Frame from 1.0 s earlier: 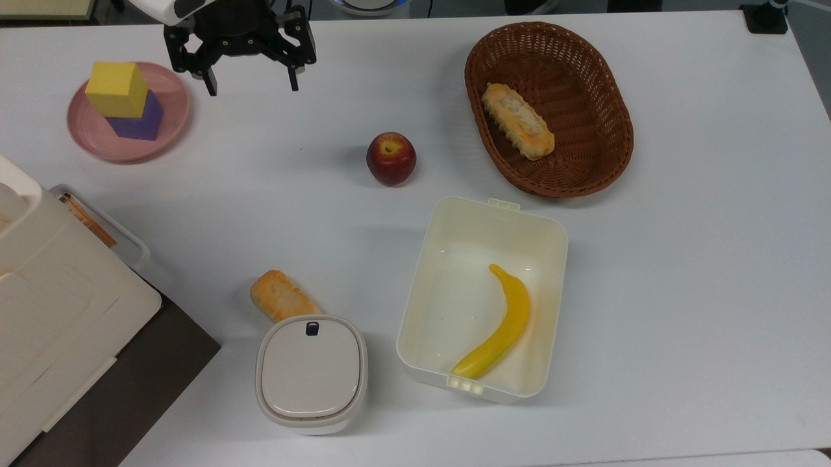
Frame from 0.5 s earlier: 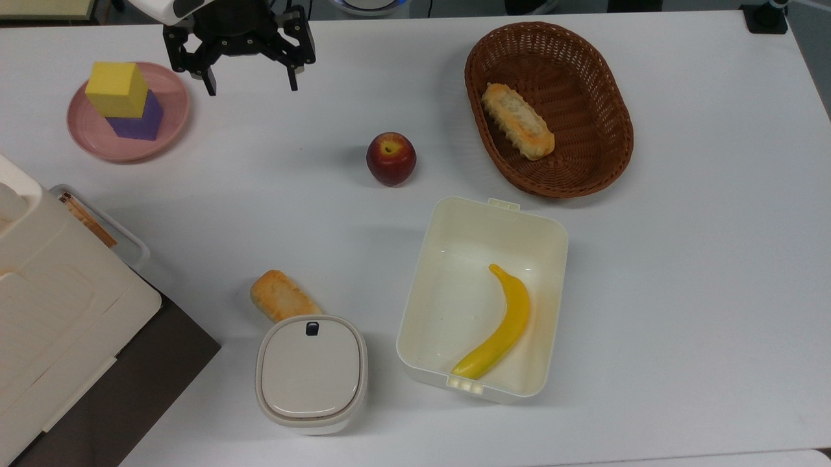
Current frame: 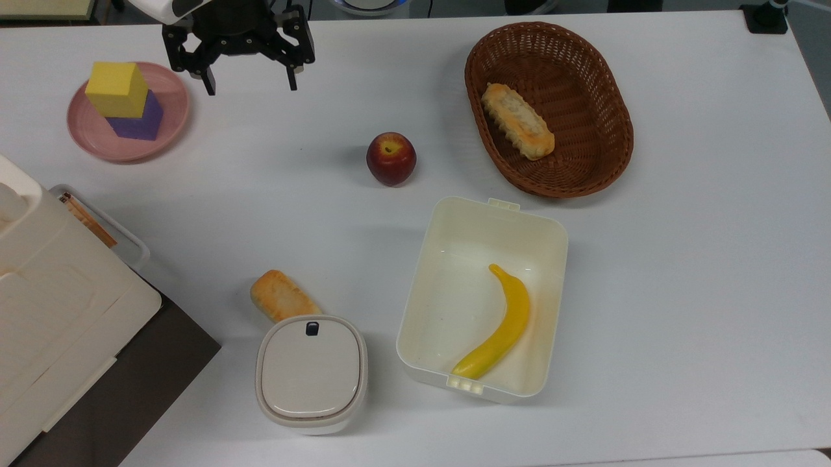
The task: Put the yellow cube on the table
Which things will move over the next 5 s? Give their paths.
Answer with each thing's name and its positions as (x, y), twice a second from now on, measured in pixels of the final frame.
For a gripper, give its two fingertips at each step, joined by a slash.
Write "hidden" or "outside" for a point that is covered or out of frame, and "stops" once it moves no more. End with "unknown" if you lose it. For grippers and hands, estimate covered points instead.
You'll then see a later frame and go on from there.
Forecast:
yellow cube: (117, 90) (117, 90) (117, 90) (117, 90) (117, 90) (117, 90) (117, 90) (117, 90) (117, 90) (114, 90) (137, 100)
gripper: (215, 89)/(290, 84) (215, 89)/(290, 84) (215, 89)/(289, 84) (215, 88)/(289, 83) (201, 82)/(275, 79) (130, 45)/(201, 47) (76, 42)/(139, 41) (84, 64)/(142, 63) (92, 84)/(145, 85) (97, 86)/(133, 86) (116, 90)/(155, 93)

